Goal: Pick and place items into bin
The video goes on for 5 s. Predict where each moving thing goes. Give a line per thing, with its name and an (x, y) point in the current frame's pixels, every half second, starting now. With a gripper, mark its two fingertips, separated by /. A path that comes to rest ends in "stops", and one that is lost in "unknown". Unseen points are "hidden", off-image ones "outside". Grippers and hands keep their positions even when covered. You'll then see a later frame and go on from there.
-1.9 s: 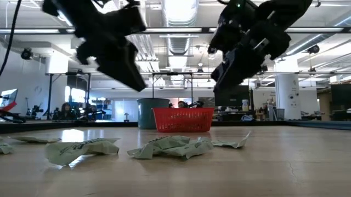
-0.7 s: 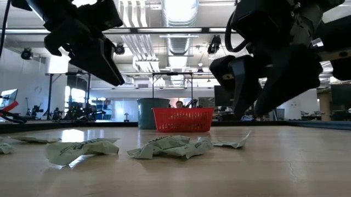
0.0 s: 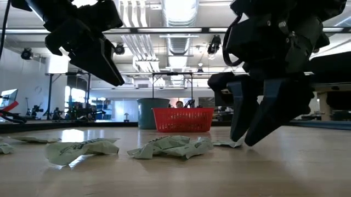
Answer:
small crumpled paper wrapper: (229, 142) (216, 125) (203, 109) (190, 92) hidden hidden hidden hidden hidden hidden hidden
flat paper wrapper: (35, 140) (35, 140) (35, 140) (35, 140) (35, 140) (35, 140) (35, 139) (34, 137) (58, 128) (105, 115) (152, 103)
robot's left gripper: (122, 82)/(119, 83) (122, 82)/(119, 83) (122, 83)/(119, 84) (122, 83)/(119, 84) (119, 85)/(115, 86) (43, 111)/(34, 111) (41, 125)/(28, 127) (30, 140)/(15, 144) (35, 134)/(35, 134) (132, 86)/(132, 86) (164, 94)/(164, 94)
robot's right gripper: (246, 143)/(235, 140) (221, 115)/(221, 115) (191, 76)/(191, 76) (190, 89)/(190, 89) (190, 91)/(191, 89) (190, 91)/(191, 89) (190, 90)/(190, 88) (190, 90)/(190, 88) stops

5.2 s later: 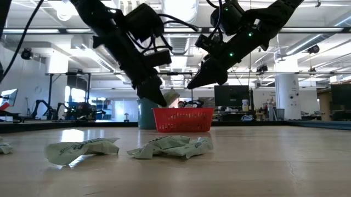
crumpled paper wrapper: (189, 148) (189, 148) (189, 148) (189, 148) (189, 148) (188, 148) (212, 125) (229, 127) (236, 135) (237, 136) (237, 126)
crumpled printed paper wrapper: (158, 147) (158, 147) (158, 147) (158, 147) (158, 147) (157, 136) (185, 120) (205, 125) (218, 136) (220, 138) (217, 138)
robot's left gripper: (163, 104)/(163, 104) (167, 98)/(169, 102) (148, 74)/(149, 77) (126, 74)/(125, 76) (125, 66)/(123, 67) (123, 65)/(122, 66) (122, 65)/(120, 65) stops
robot's right gripper: (188, 88)/(189, 86) (189, 88)/(189, 86) (194, 81)/(190, 82) (208, 34)/(198, 39) (207, 91)/(195, 95) (198, 155)/(188, 154) (213, 128)/(213, 128) (228, 122)/(228, 122) (242, 133)/(234, 130) (247, 137)/(238, 133) (243, 138)/(243, 138)

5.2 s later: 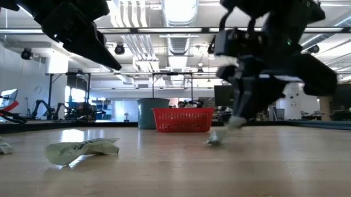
crumpled paper wrapper: (236, 123) (203, 92) (193, 102) (191, 108) stops
robot's left gripper: (119, 67)/(117, 66) (121, 65)/(118, 65) (122, 65)/(119, 66) (113, 68)/(108, 70) (47, 100)/(34, 98) (29, 118)/(6, 120) (4, 131)/outside outside outside outside outside
robot's right gripper: (236, 128)/(236, 128) (203, 89)/(203, 88) (198, 100)/(198, 100) (190, 91)/(191, 88) (193, 60)/(190, 59) (216, 43)/(208, 44) (221, 29)/(214, 31) (221, 30)/(214, 31) (220, 30)/(214, 31) (224, 34)/(218, 35) (224, 34)/(219, 35)

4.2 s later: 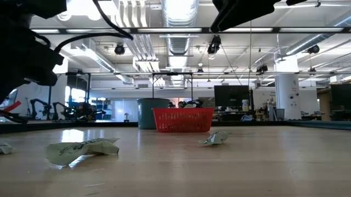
robot's left gripper: outside outside outside outside (36, 120)/(35, 120) (147, 80)/(147, 81) (165, 90)/(165, 90) (166, 95)/(166, 95) (165, 93)/(165, 97) (136, 92)/(133, 94) (106, 82)/(101, 81)
robot's right gripper: (220, 30)/(214, 31) (224, 34)/(218, 35) (224, 34)/(219, 36) (223, 34)/(219, 35) (223, 34)/(219, 35) (223, 34)/(219, 35) (227, 39)/(223, 40) (227, 40)/(224, 40) (229, 45)/(225, 46) (212, 58)/(207, 59) (215, 99)/(204, 98)

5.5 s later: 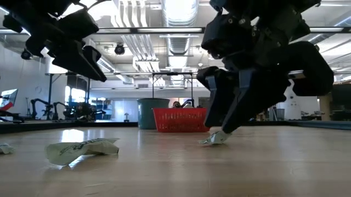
crumpled printed paper wrapper: (215, 138) (215, 138) (214, 136) (204, 125) (192, 108) (196, 106) (197, 109) hidden hidden hidden hidden
thin paper wrapper: (101, 143) (101, 143) (101, 143) (101, 143) (101, 143) (101, 143) (101, 143) (101, 143) (102, 144) (106, 144) (109, 144)
robot's left gripper: (105, 77)/(99, 76) (105, 78)/(99, 77) (105, 78)/(99, 77) (105, 78)/(100, 77) (106, 77)/(100, 76) (107, 76)/(102, 75) (107, 76)/(102, 75) (107, 76)/(102, 75) (83, 108)/(71, 106) (95, 141)/(80, 143) (98, 138)/(82, 140)
robot's right gripper: (223, 129)/(208, 125) (225, 132)/(214, 129) (225, 135)/(220, 133) (208, 120)/(208, 120) (200, 99)/(200, 99) (201, 100)/(201, 100) (204, 108)/(205, 106) (207, 73)/(208, 68) (230, 62)/(227, 60) (233, 62)/(230, 61) (235, 67)/(232, 65)

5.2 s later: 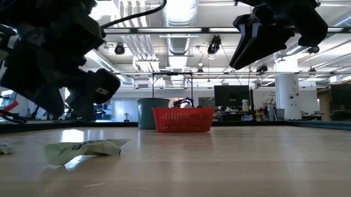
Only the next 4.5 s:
thin paper wrapper: (109, 144) (114, 146) (117, 147) (127, 130) (165, 77) (171, 79) hidden hidden hidden hidden
robot's left gripper: (91, 120)/(69, 116) (103, 148)/(83, 150) (102, 150)/(95, 151) (113, 126)/(113, 126) (156, 80)/(156, 80) (161, 81)/(161, 81) (165, 93)/(165, 93) (165, 94)/(166, 95) (161, 91)/(162, 94) (119, 89)/(112, 89)
robot's right gripper: (236, 68)/(233, 66) (235, 68)/(233, 67) (235, 69)/(233, 68) (235, 69)/(233, 68) (235, 69)/(233, 68) (235, 69)/(233, 68) (235, 70)/(233, 68) (235, 70)/(233, 69) (235, 71)/(233, 70) (227, 51)/(223, 52)

